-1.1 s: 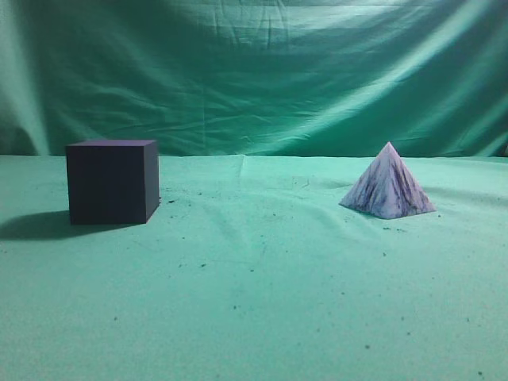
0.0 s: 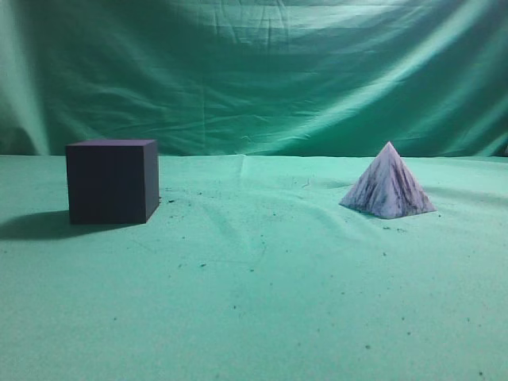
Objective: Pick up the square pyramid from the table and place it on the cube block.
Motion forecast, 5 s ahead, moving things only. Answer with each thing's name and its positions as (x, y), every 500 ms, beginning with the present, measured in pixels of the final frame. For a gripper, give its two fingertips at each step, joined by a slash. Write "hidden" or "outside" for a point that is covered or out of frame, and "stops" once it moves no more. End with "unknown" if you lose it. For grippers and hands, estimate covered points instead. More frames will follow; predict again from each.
marbled square pyramid: (388, 187) (388, 187) (388, 187) (388, 187) (388, 187) (388, 187) (327, 136) (258, 77) (189, 18) (112, 93) (112, 114)
black robot gripper: outside outside outside (441, 12)/(479, 22) (360, 144)/(449, 144) (353, 216)/(432, 205) (294, 161)/(366, 150) (225, 98)/(294, 89) (156, 36)/(223, 27) (79, 114)/(153, 106) (77, 139)/(155, 132)

